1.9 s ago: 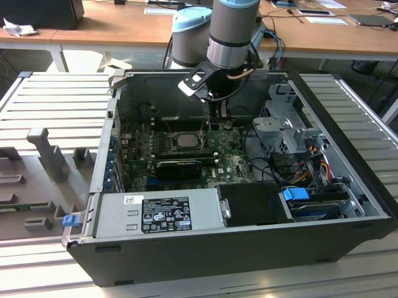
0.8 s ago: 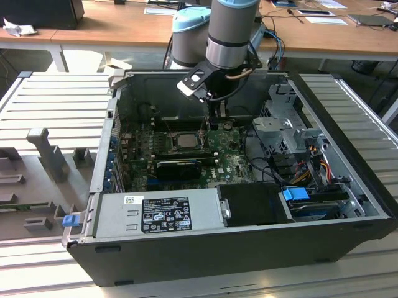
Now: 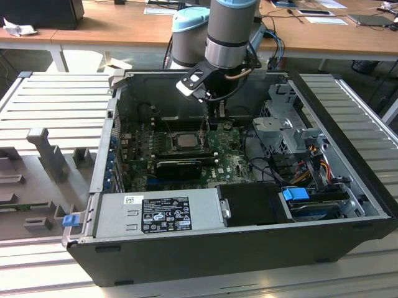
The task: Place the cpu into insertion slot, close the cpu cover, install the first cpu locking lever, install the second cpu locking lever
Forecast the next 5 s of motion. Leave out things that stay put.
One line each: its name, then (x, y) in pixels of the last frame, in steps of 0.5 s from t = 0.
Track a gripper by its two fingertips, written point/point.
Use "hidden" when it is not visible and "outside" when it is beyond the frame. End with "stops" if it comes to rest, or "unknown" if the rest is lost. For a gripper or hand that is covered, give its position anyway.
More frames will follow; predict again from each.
metal CPU socket cover: (204, 129) (203, 129) (203, 129) (202, 129) (202, 129) (201, 129) (197, 132) (194, 135) (191, 138) (188, 140) (188, 140)

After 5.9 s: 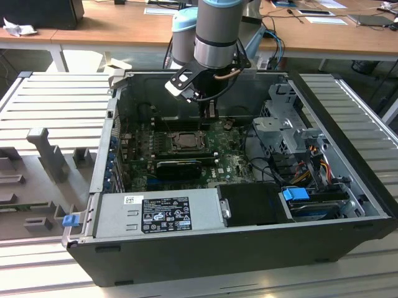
gripper: (203, 130)/(203, 130) (200, 130)/(200, 130) (196, 131)/(196, 130) (194, 131)/(194, 130) (191, 131)/(191, 131) (191, 130)/(191, 129) (191, 127)/(191, 127) (192, 122)/(192, 121) (192, 117)/(192, 117) (192, 113)/(192, 113) (192, 113)/(192, 113)

